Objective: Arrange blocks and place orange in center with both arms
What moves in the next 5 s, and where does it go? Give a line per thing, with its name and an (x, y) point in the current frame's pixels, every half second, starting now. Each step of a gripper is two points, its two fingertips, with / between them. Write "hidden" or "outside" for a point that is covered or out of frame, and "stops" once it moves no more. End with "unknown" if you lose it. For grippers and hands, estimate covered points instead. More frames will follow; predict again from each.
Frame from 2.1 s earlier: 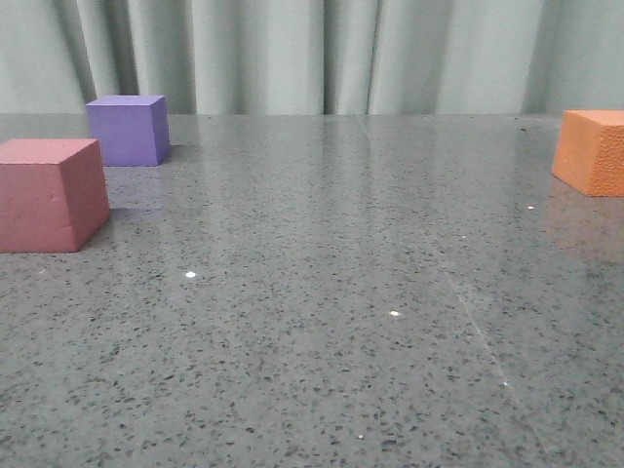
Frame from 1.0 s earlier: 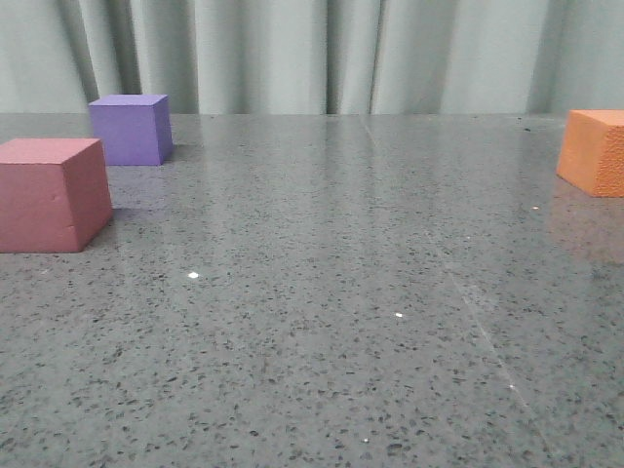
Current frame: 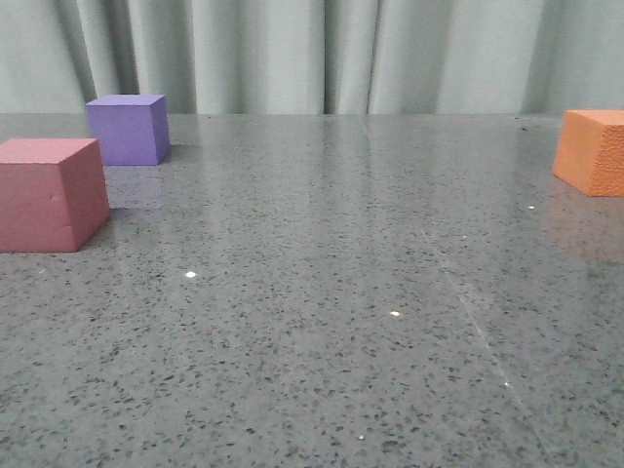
orange block: (605, 153) (605, 153) (605, 153) (605, 153) (605, 153) (605, 153) (469, 54) (338, 106) (303, 139) (303, 147) (302, 151)
robot's right gripper: outside outside outside (595, 88)/outside (574, 141)/outside (575, 154)/outside (435, 36)/(486, 48) (293, 115)/(348, 119) (276, 141)/(329, 145) (275, 141)/(330, 145) (271, 131)/(330, 136)

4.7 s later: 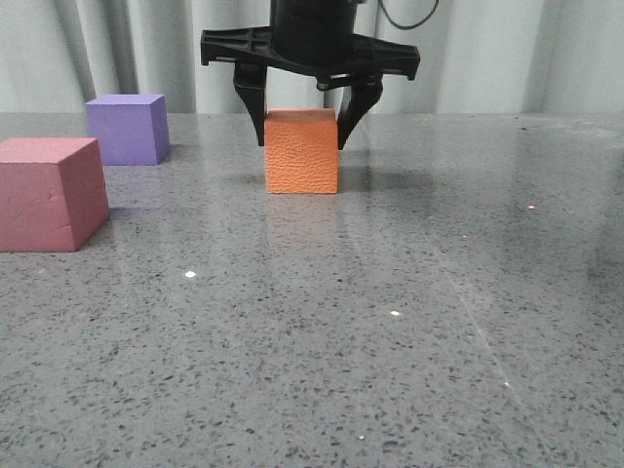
robot's right gripper: (273, 141)/(332, 145) (276, 78)/(336, 84) outside outside outside outside outside outside outside outside outside

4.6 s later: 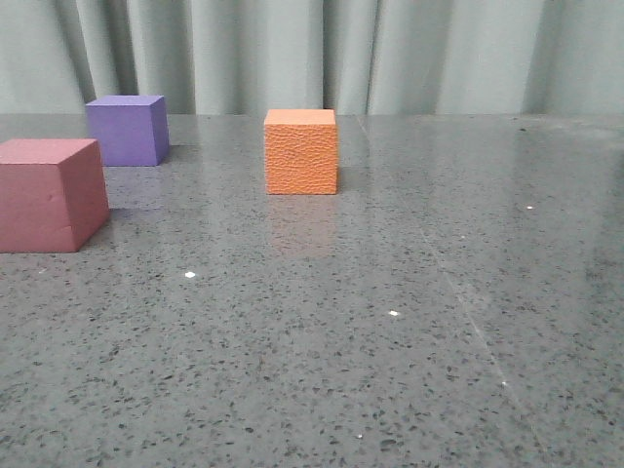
robot's left gripper: outside outside outside outside outside outside outside outside (284, 12)/(368, 5) (282, 105)/(359, 103) (284, 145)/(354, 144)

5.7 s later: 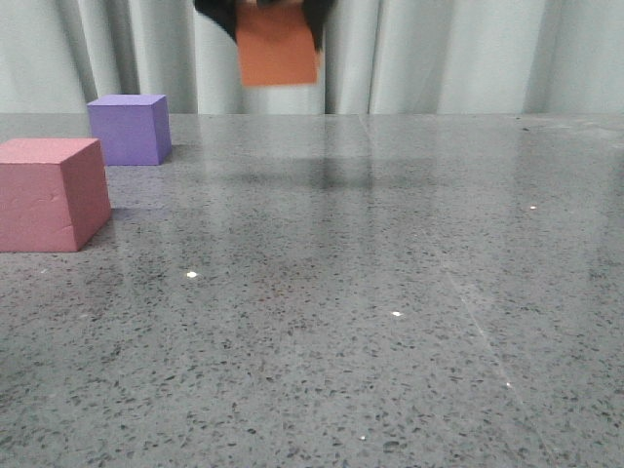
orange block: (278, 43) (203, 64) (129, 84) (86, 104) (91, 121) (96, 139) (99, 149) stops
robot's left gripper: (271, 23)/(319, 18) (89, 18)/(142, 17) (77, 44)/(128, 41) (95, 110)/(142, 111) (103, 143)/(148, 145) (101, 145)/(164, 148) (91, 110)/(157, 112) outside outside outside outside

